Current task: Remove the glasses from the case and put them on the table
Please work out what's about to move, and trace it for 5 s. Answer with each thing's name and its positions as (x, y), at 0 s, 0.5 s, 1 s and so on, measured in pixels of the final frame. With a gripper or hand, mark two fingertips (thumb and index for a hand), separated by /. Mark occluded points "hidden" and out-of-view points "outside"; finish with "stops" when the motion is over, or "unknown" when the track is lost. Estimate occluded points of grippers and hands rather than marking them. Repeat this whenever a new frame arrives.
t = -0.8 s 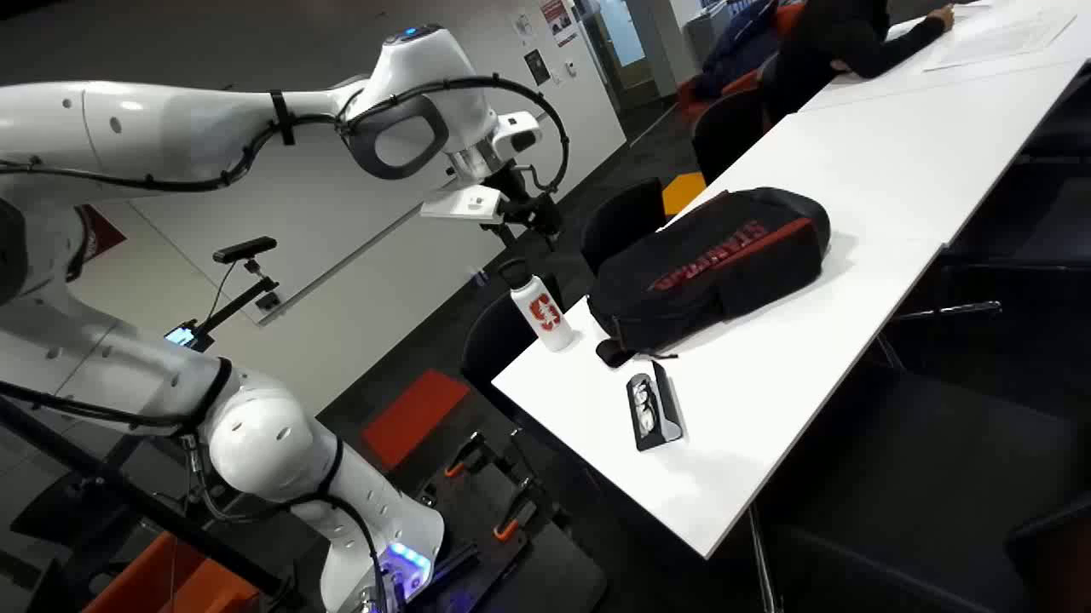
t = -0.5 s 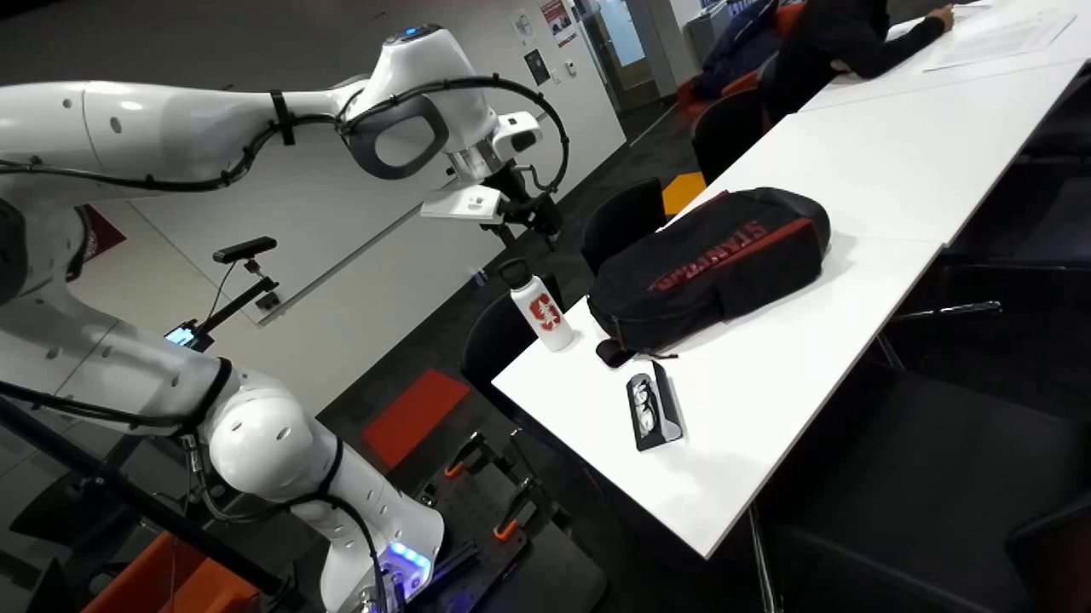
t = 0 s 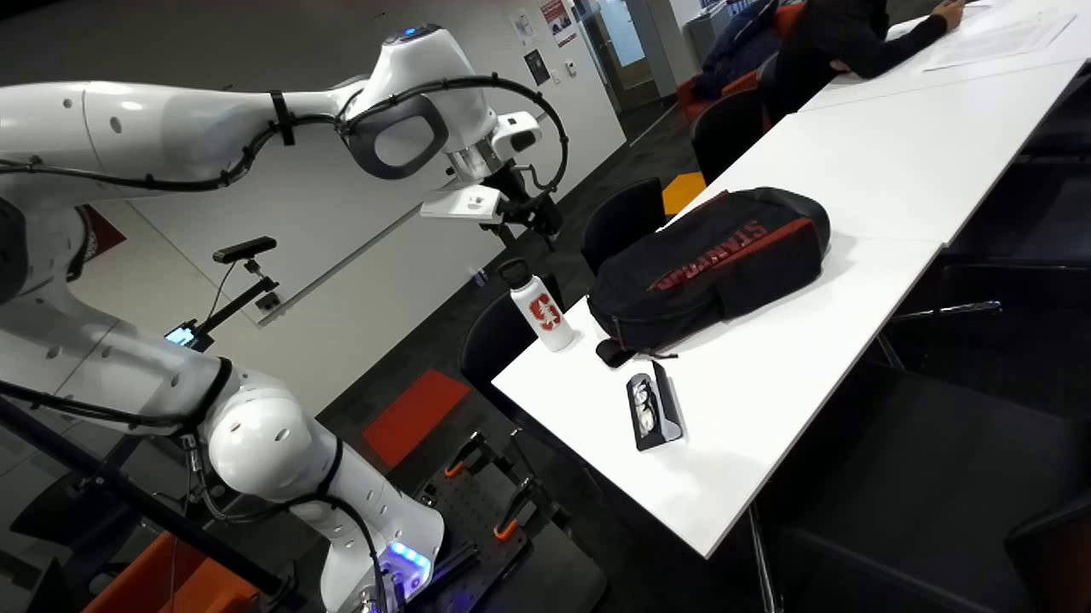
human hand: (958, 7)/(965, 3) (964, 7)/(971, 3) (961, 8)/(968, 4) (941, 10)/(948, 7) (941, 12)/(948, 8) (942, 13)/(949, 9) (943, 13)/(949, 9) (943, 10)/(949, 7) (946, 9)/(952, 5) (932, 14)/(938, 11) (916, 20)/(922, 17)
gripper: (557, 247)/(515, 245) (580, 295)/(540, 292) (616, 351)/(577, 347) (618, 348)/(578, 347) (634, 366)/(593, 375) (650, 379)/(609, 388) (653, 388)/(623, 395) (660, 393)/(636, 398) (670, 391)/(650, 396) (669, 392)/(648, 397) (658, 399)/(640, 404)

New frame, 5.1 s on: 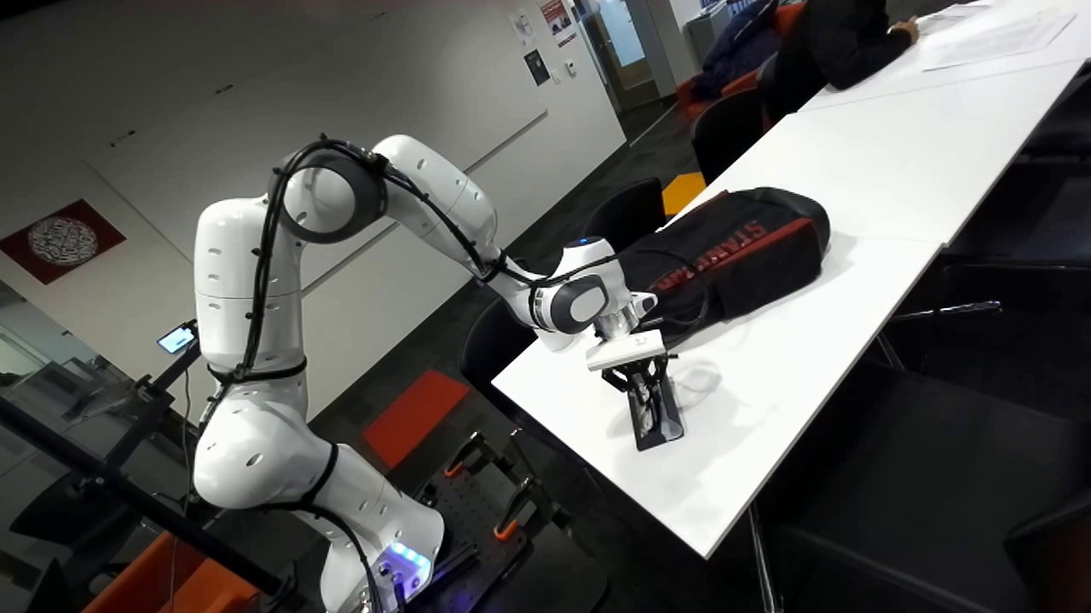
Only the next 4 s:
black-framed glasses: (643, 407) (640, 401) (626, 386) (597, 374) (573, 384) (574, 399) (576, 408) stops
gripper: (655, 400)/(644, 403) (643, 398)/(639, 399) (636, 378)/(633, 379) (591, 365)/(589, 367) (563, 376)/(561, 377) (566, 393)/(563, 394) (577, 398)/(572, 400) (591, 389)/(567, 400) (590, 355)/(558, 377)

